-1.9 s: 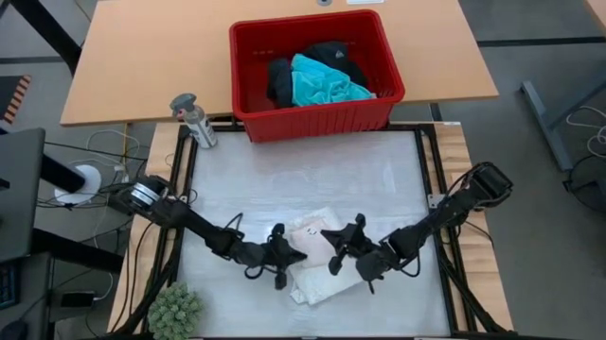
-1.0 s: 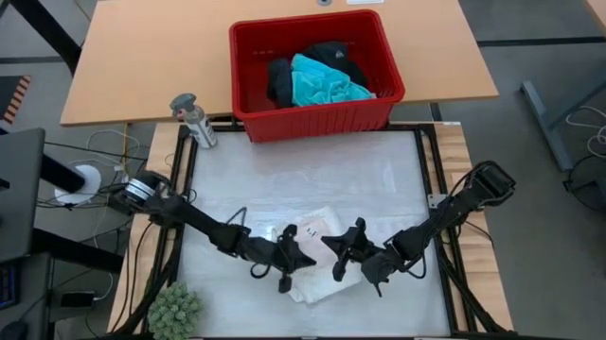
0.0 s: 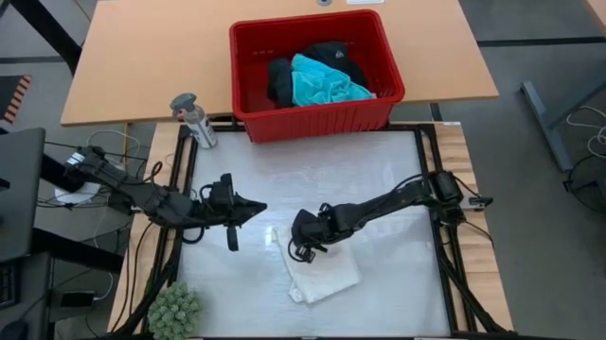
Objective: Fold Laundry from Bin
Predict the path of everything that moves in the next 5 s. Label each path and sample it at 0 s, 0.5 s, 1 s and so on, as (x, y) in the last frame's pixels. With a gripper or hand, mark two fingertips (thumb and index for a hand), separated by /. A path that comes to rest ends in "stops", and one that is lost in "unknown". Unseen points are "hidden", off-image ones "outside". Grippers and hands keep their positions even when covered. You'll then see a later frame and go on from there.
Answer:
folded white garment: (317, 257) (330, 244) (348, 225) (364, 206) (380, 187) (386, 177) (389, 171) stops
folded pale pink garment: (312, 244) (328, 228) (349, 208) (367, 192) (384, 175) (390, 166) (393, 160) stops
robot's left gripper: (267, 205)/(267, 205) (269, 207)/(269, 207) (268, 209)/(268, 209) (267, 207)/(267, 207) (267, 207)/(267, 207) (267, 205)/(267, 205) (266, 201)/(266, 201) (266, 193)/(266, 193) (277, 155)/(277, 155) (277, 144)/(277, 144) (258, 123)/(258, 123)
robot's right gripper: (307, 236)/(307, 236) (334, 227)/(334, 227) (364, 192)/(365, 192) (387, 163)/(387, 163) (373, 206)/(373, 206) (395, 215)/(395, 215) (396, 198)/(396, 198) (387, 192)/(388, 191) (366, 174)/(367, 173) (372, 127)/(373, 126) (350, 96)/(358, 92)

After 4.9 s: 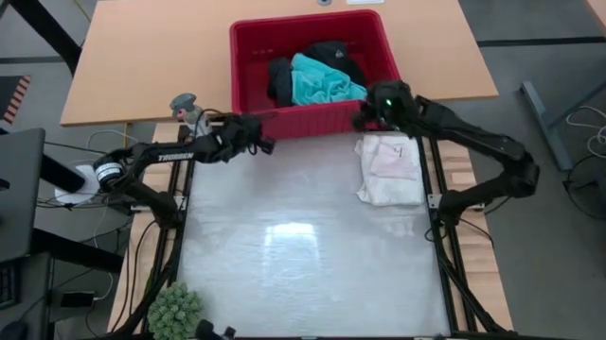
turquoise shorts: (324, 84) (323, 82) (322, 81) (321, 79) (321, 79) (323, 75) (330, 78) (333, 126) (313, 233) (309, 207) (306, 206)
human hand: outside outside outside (360, 286)/(378, 272) (354, 287)/(371, 272) (370, 288)/(381, 276) (382, 298)/(396, 285) outside outside outside outside
robot's left gripper: (261, 126)/(261, 126) (261, 122)/(261, 122) (279, 99)/(280, 99) (278, 75)/(283, 80) (279, 83)/(284, 86) (277, 81)/(283, 85) (277, 81)/(282, 86) (281, 91)/(284, 96) (272, 134)/(272, 140) (266, 194)/(266, 202) (305, 223)/(303, 234)
robot's right gripper: (358, 101)/(365, 97) (340, 89)/(348, 84) (339, 54)/(351, 47) (332, 66)/(342, 59) (324, 89)/(333, 83) (331, 71)/(331, 71) (339, 33)/(339, 33) (345, 112)/(345, 112) (313, 168)/(313, 167) (314, 137)/(314, 131) (372, 156)/(362, 147)

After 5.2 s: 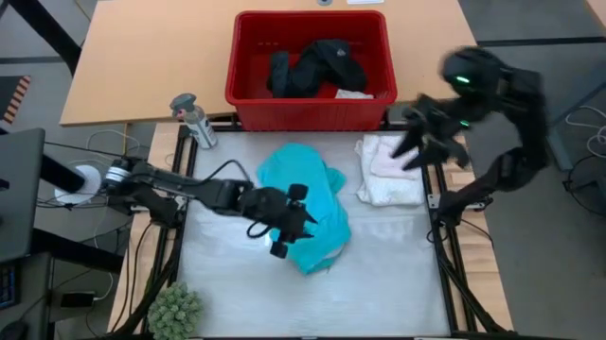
turquoise shorts: (305, 205) (305, 205) (305, 205) (304, 205) (296, 198) (290, 192) stops
robot's left gripper: (317, 224)/(314, 235) (331, 221)/(325, 232) (346, 226)/(344, 238) (350, 234)/(347, 245) (334, 222)/(333, 230) (324, 210)/(324, 210) (308, 219)/(308, 219) (300, 202)/(300, 202) (275, 181)/(275, 181) (260, 197)/(260, 197) (256, 194)/(256, 194)
robot's right gripper: (400, 169)/(389, 158) (447, 157)/(442, 143) (453, 156)/(447, 142) (433, 167)/(430, 154) (430, 164)/(427, 151) (427, 165)/(426, 152) (379, 212)/(379, 197) (336, 232)/(333, 217) (303, 261)/(298, 246) (308, 251)/(303, 238) (312, 244)/(306, 231)

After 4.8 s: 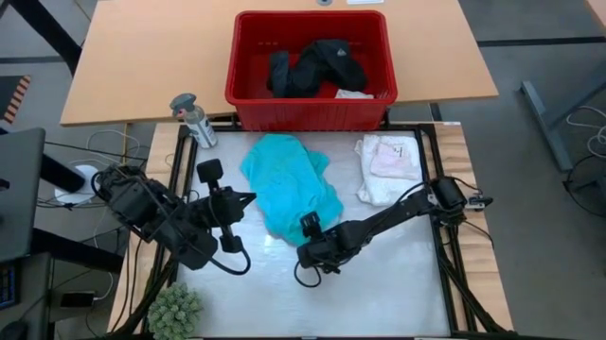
turquoise shorts: (291, 190) (291, 188) (289, 178) (308, 179) (330, 162) (330, 164) (330, 167) (328, 160) (324, 159) (311, 165) (299, 172)
robot's left gripper: (256, 194)/(256, 194) (255, 193)/(255, 193) (255, 186)/(255, 186) (254, 182)/(254, 182) (295, 220)/(299, 233) (340, 230)/(341, 244) (360, 206)/(360, 218) (341, 205)/(343, 212) (328, 213)/(328, 213) (291, 201)/(291, 201) (257, 207)/(257, 207)
robot's right gripper: (310, 247)/(304, 234) (313, 243)/(308, 232) (304, 214)/(304, 213) (326, 136)/(326, 136) (347, 112)/(347, 112) (338, 113)/(338, 113) (336, 118)/(336, 117) (342, 112)/(342, 111) (366, 95)/(366, 95) (392, 94)/(393, 93) (401, 106)/(401, 105)

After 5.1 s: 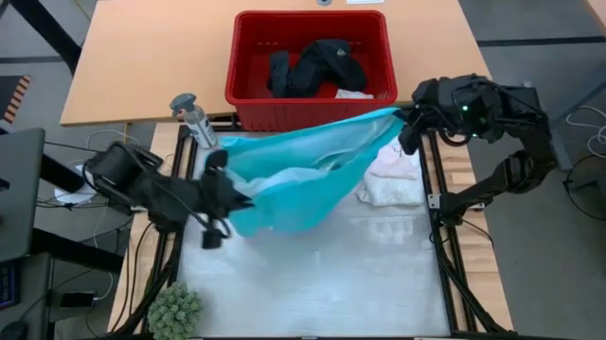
turquoise shorts: (296, 174) (283, 164) (287, 192) (276, 224) (268, 243) (262, 258) stops
robot's left gripper: (248, 204)/(248, 204) (234, 185)/(234, 185) (235, 256)/(235, 256) (213, 285)/(213, 285) (207, 290)/(207, 290) (202, 294)/(202, 294) (204, 293)/(204, 293) (205, 292)/(205, 292) (209, 288)/(209, 288) stops
robot's right gripper: (398, 106)/(399, 106) (381, 105)/(382, 105) (361, 132)/(364, 127) (339, 174)/(340, 169) (331, 183)/(330, 178) (310, 219)/(307, 214) (303, 228)/(300, 223) (299, 242)/(296, 237) (296, 238)/(295, 233) (301, 236)/(297, 226) (300, 243)/(295, 230)

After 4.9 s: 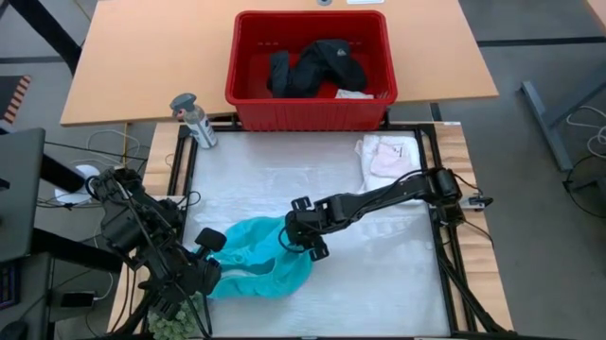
turquoise shorts: (260, 257) (260, 257) (274, 242) (291, 198) (299, 197) (298, 171) (310, 131) (300, 185) (295, 216) (293, 234) (292, 242)
robot's left gripper: (209, 288)/(209, 288) (210, 287)/(210, 287) (214, 279)/(214, 279) (214, 230)/(214, 230) (213, 250)/(213, 250) (227, 172)/(227, 172) (212, 115)/(212, 115) (215, 219)/(215, 219) (217, 260)/(217, 260) (239, 291)/(238, 292) (239, 285)/(231, 292)
robot's right gripper: (300, 241)/(296, 228) (292, 231)/(292, 229) (322, 172)/(322, 172) (381, 113)/(381, 112) (389, 111)/(389, 111) (382, 102)/(382, 102) (400, 73)/(400, 73) (379, 180)/(380, 180) (383, 244)/(383, 243) (377, 270)/(379, 265) (342, 266)/(346, 250)

